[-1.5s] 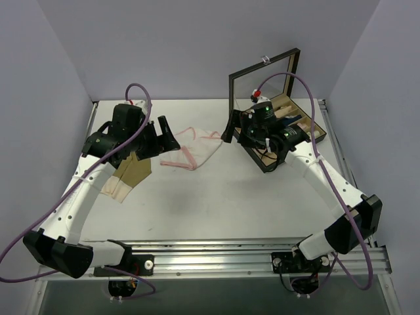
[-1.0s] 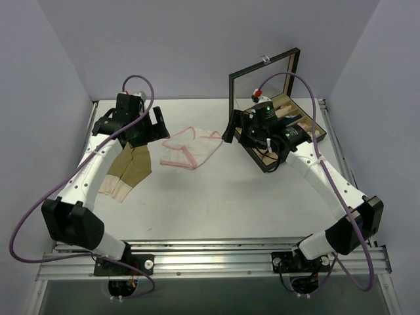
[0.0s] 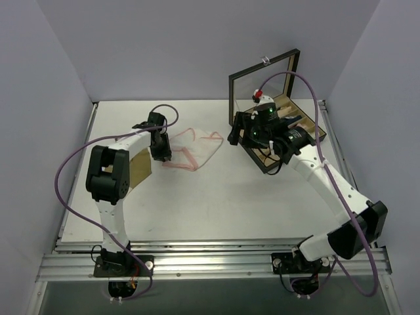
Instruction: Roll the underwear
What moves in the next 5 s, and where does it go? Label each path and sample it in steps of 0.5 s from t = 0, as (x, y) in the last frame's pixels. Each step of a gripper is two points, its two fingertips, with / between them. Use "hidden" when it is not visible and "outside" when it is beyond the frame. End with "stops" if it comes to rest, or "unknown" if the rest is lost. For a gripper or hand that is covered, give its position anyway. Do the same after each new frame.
white underwear with pink trim: (192, 150) (189, 164) (186, 179) (186, 181) (186, 181) (187, 181) (194, 180) (201, 179) stops
robot's left gripper: (165, 160)/(171, 159) (183, 186)/(185, 185) (163, 202)/(176, 195) (152, 207)/(165, 198) (151, 207)/(164, 198) (156, 205)/(168, 197) (161, 198)/(172, 190) (160, 197)/(170, 191) (163, 185)/(173, 179) (185, 171)/(194, 167) (201, 162)/(210, 158)
robot's right gripper: (228, 137)/(243, 139) (210, 148)/(222, 148) (188, 167)/(194, 166) (179, 181)/(185, 180) (182, 179)/(182, 179) (195, 172)/(195, 172) (222, 174)/(222, 174) (240, 180)/(240, 180) (238, 173)/(247, 175) (235, 173)/(240, 174) (244, 172)/(244, 172)

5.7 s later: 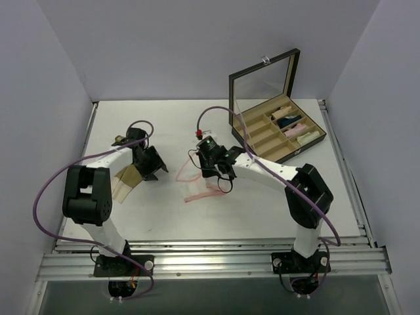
robot's left gripper: (157, 178)/(168, 170) (157, 185)/(166, 177) (157, 187)/(167, 179) (164, 194)/(174, 187) (166, 196)/(175, 190) (166, 191)/(174, 186) (170, 190)/(176, 187) (167, 184)/(177, 179) (168, 187)/(178, 183) (175, 186)/(176, 185) (167, 194)/(178, 187)
robot's right gripper: (202, 173)/(202, 173) (180, 188)/(180, 188) (174, 187)/(175, 187) (191, 171)/(193, 171) (203, 160)/(205, 159) (203, 162)/(205, 162) (203, 162)/(206, 162) (196, 155)/(199, 155) (196, 157)/(199, 156) (192, 169)/(197, 168) (186, 200)/(193, 197)

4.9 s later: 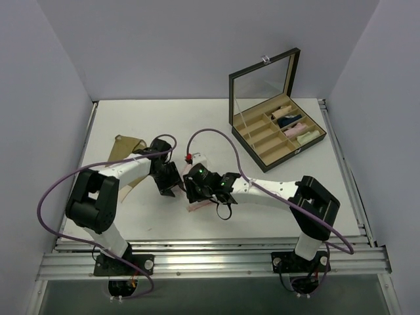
white underwear with pink trim: (196, 182) (196, 184) (196, 185) (199, 183) (205, 180) (209, 177) (211, 176) stops
robot's left gripper: (174, 196)/(184, 190) (157, 192)/(167, 184) (151, 191)/(161, 183) (154, 179)/(164, 172) (169, 174)/(180, 168) (181, 171)/(191, 166) (188, 172)/(199, 167) (191, 172)/(201, 167) (194, 167)/(202, 164) (197, 166)/(204, 163) (194, 157)/(205, 154)
robot's right gripper: (188, 196)/(194, 194) (177, 200)/(183, 196) (185, 200)/(185, 200) (188, 188)/(188, 188) (206, 186)/(206, 186) (215, 179)/(217, 180) (220, 179)/(224, 180) (224, 177)/(228, 177) (211, 171)/(213, 171) (209, 186)/(211, 186) (210, 170)/(212, 170)

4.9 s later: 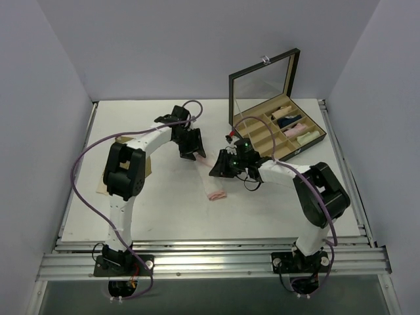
white underwear with pink trim: (211, 175) (212, 175) (212, 175) (212, 176) (211, 180) (210, 184) (210, 185) (209, 184) (204, 186) stops
robot's left gripper: (195, 159)/(206, 155) (185, 175)/(197, 170) (183, 178)/(196, 174) (186, 193)/(198, 185) (193, 203)/(204, 193) (196, 205)/(204, 195) (200, 205)/(201, 204) (197, 200)/(198, 200) (188, 204)/(188, 204) (187, 206)/(188, 206) (176, 206)/(185, 198)
robot's right gripper: (210, 175)/(212, 175) (215, 173)/(217, 173) (217, 173)/(221, 174) (218, 184)/(222, 184) (214, 197)/(216, 197) (212, 200)/(214, 200) (211, 202)/(214, 203) (198, 204)/(207, 198) (191, 217)/(198, 207) (191, 214)/(195, 207) (191, 212)/(191, 212)

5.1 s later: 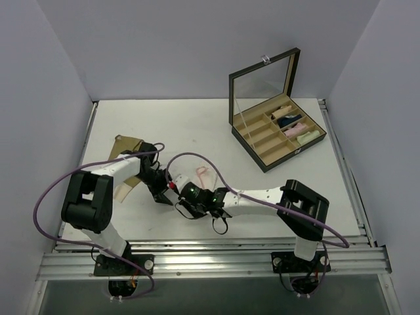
robot's left gripper: (173, 205)/(182, 196) (170, 201)/(181, 193) (169, 201)/(180, 193) (171, 198)/(183, 187) (176, 196)/(186, 184) (181, 198)/(185, 192) (184, 196)/(185, 196) (184, 198)/(184, 197) (172, 195)/(181, 186) (173, 196)/(182, 188) (179, 191)/(186, 184)
robot's right gripper: (190, 210)/(190, 210) (190, 205)/(190, 205) (186, 203)/(186, 203) (187, 203)/(187, 203) (187, 203)/(187, 203) (187, 202)/(187, 202) (183, 204)/(189, 199) (185, 203)/(187, 200) (188, 199)/(188, 199) (189, 196)/(189, 196) (193, 190)/(193, 190)

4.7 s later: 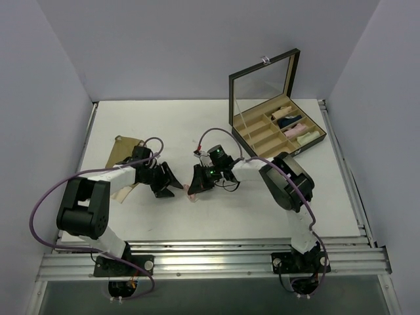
white underwear with pink trim: (201, 181) (205, 179) (205, 179) (205, 179) (205, 179) (208, 180) (216, 182) (219, 183) (220, 185) (220, 187) (219, 192)
robot's left gripper: (174, 194)/(183, 186) (181, 190)/(189, 183) (189, 184)/(195, 179) (194, 182)/(197, 180) (195, 183)/(197, 182) (194, 187)/(197, 184) (185, 192)/(194, 185) (194, 187)/(202, 181) (203, 186)/(207, 184) (205, 187)/(205, 186) (194, 196)/(195, 196)
robot's right gripper: (189, 193)/(189, 193) (194, 190)/(194, 190) (194, 190)/(194, 190) (196, 186)/(202, 185) (191, 193)/(198, 189) (196, 189)/(196, 189) (206, 188)/(206, 188) (206, 191)/(206, 191) (207, 191)/(208, 191) (206, 184)/(211, 183) (193, 203)/(197, 200)

